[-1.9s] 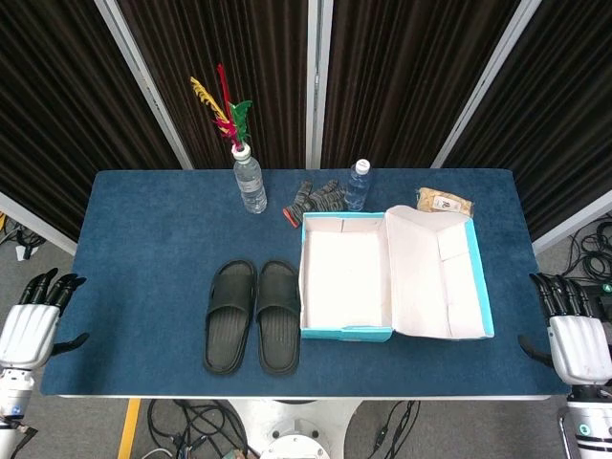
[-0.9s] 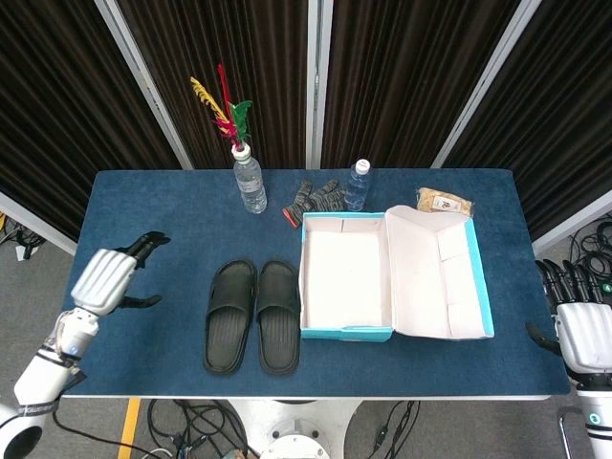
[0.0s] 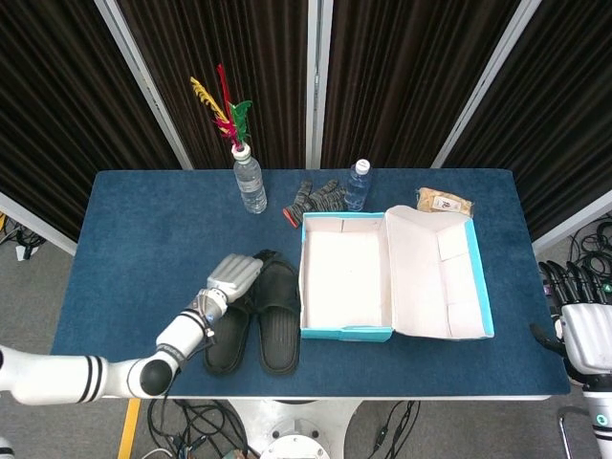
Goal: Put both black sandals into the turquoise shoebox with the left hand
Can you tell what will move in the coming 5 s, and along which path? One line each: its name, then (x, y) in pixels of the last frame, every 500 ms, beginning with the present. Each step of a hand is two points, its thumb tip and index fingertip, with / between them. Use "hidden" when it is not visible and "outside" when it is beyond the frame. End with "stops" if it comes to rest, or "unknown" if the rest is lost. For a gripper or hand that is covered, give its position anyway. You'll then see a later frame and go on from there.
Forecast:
black sandal: (278, 317) (278, 317) (277, 315) (276, 306) (269, 274) (308, 250) (354, 255) (364, 262) (369, 268) (365, 273) (360, 275)
left robot hand: (256, 307)/(280, 254) (262, 306)/(283, 256) (264, 304)/(280, 261) (261, 294)/(274, 254) (253, 266)/(258, 222) (287, 244)/(286, 197) (333, 249)/(335, 202) (346, 256)/(345, 211) (352, 264)/(350, 220) (347, 273)/(347, 229) (342, 278)/(343, 232)
right robot hand: (531, 324)/(540, 263) (533, 327)/(542, 265) (534, 328)/(544, 266) (535, 326)/(544, 265) (534, 326)/(544, 264) (533, 325)/(543, 263) (537, 324)/(547, 262) (542, 325)/(552, 261) stops

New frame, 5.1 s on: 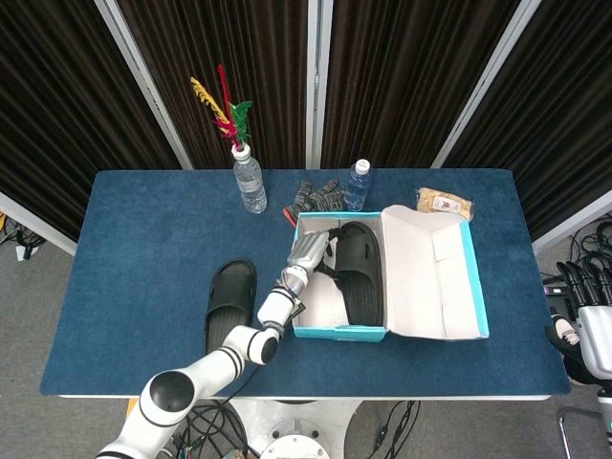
black sandal: (229, 316) (229, 316) (229, 316) (229, 316) (229, 316) (227, 313) (228, 295) (278, 260) (321, 257) (321, 258) (319, 265)
left robot hand: (341, 277)/(342, 231) (340, 273)/(351, 211) (305, 264)/(318, 197) (209, 300)/(223, 239) (214, 312)/(230, 260) (213, 307)/(233, 268) (214, 286)/(225, 246) (262, 251)/(265, 209) (306, 248)/(308, 208) (306, 252)/(308, 213) (303, 262)/(306, 223)
right robot hand: (546, 327)/(557, 263) (545, 326)/(556, 263) (535, 322)/(546, 260) (528, 320)/(536, 259) (527, 323)/(535, 261) (529, 323)/(537, 262) (528, 323)/(537, 261) (527, 322)/(536, 261) (531, 323)/(540, 262) stops

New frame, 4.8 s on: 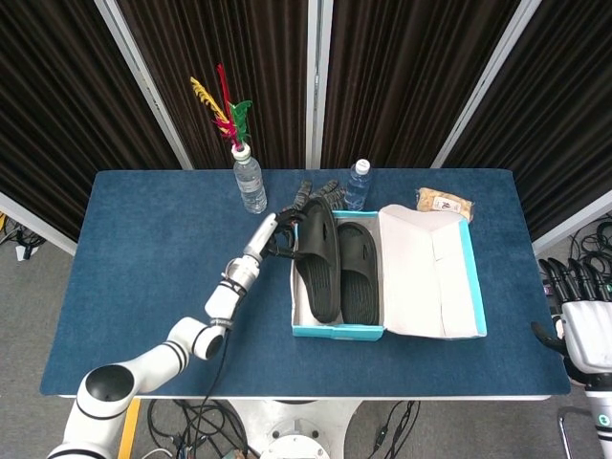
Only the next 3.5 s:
black sandal: (319, 260) (318, 273) stops
left robot hand: (304, 256)/(306, 216) (302, 272)/(307, 232) (306, 278)/(311, 233) (299, 273)/(308, 217) (310, 279)/(319, 224) (318, 284)/(328, 229) (290, 272)/(300, 220) (185, 274)/(184, 227)

